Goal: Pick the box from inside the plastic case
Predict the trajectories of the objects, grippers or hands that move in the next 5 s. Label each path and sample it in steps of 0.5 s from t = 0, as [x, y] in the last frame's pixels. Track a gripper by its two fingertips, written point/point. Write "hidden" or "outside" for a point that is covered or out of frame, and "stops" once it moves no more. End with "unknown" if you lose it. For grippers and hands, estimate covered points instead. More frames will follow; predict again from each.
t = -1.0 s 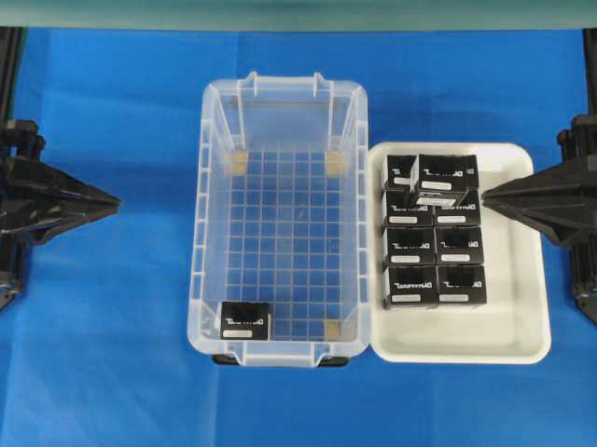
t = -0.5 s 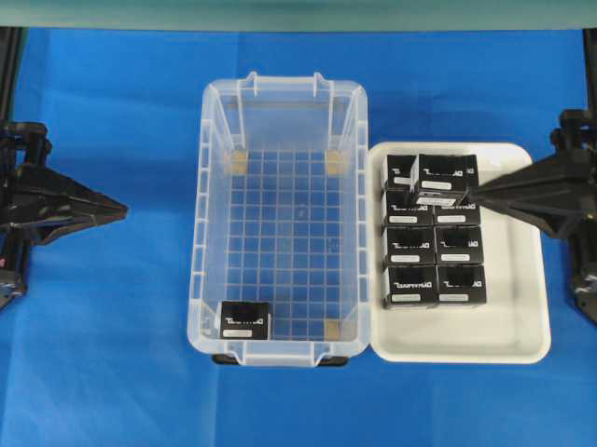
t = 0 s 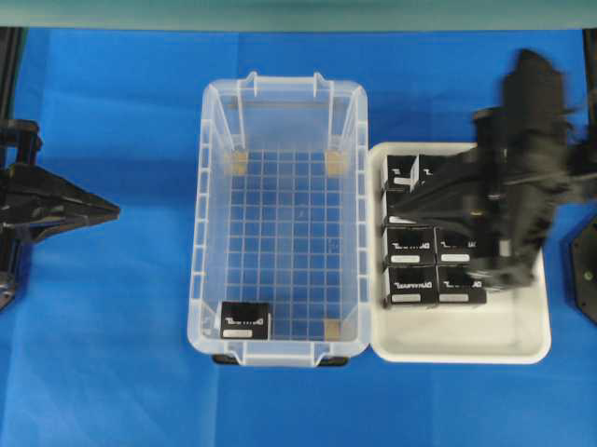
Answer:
small black box with white label: [245, 320] [245, 320] [245, 320] [245, 320] [245, 320] [245, 320] [248, 301] [248, 281] [248, 282] [253, 272] [289, 231]
robot's left gripper: [100, 196]/[100, 196] [97, 199]/[97, 199] [89, 193]/[89, 193] [89, 192]/[89, 192] [89, 192]/[89, 192] [89, 192]/[89, 192] [88, 192]/[88, 192] [88, 192]/[88, 192] [89, 191]/[89, 191] [89, 189]/[89, 189] [87, 184]/[87, 184]
robot's right gripper: [407, 215]/[407, 214] [325, 229]/[325, 228] [272, 251]/[272, 248] [254, 284]/[254, 263] [252, 309]/[252, 256] [238, 342]/[239, 289] [241, 303]/[246, 252] [238, 290]/[241, 238] [237, 315]/[238, 262] [240, 305]/[238, 255] [242, 268]/[241, 232]

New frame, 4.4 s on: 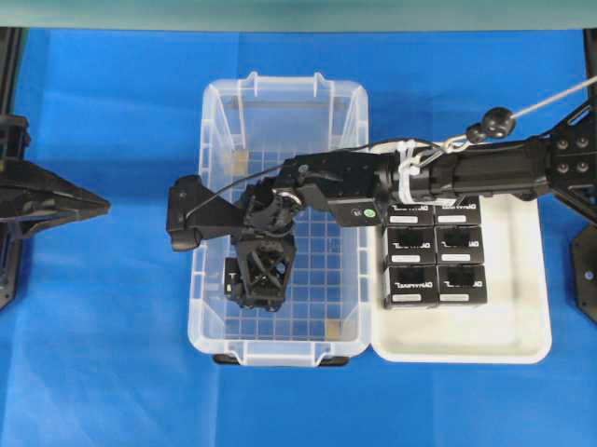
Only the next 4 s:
small black box with white label: [248, 278] [283, 237] [319, 196] [385, 198] [439, 227] [444, 233] stops
robot's left gripper: [89, 190]/[89, 190] [88, 186]/[88, 186] [76, 179]/[76, 179] [76, 179]/[76, 179] [79, 175]/[79, 175] stops
robot's right gripper: [240, 308]/[239, 254] [239, 273]/[238, 237] [254, 208]/[251, 168] [384, 220]/[378, 178] [443, 253]/[441, 213] [438, 259]/[434, 221] [434, 258]/[431, 220] [434, 268]/[429, 211] [432, 242]/[430, 179]

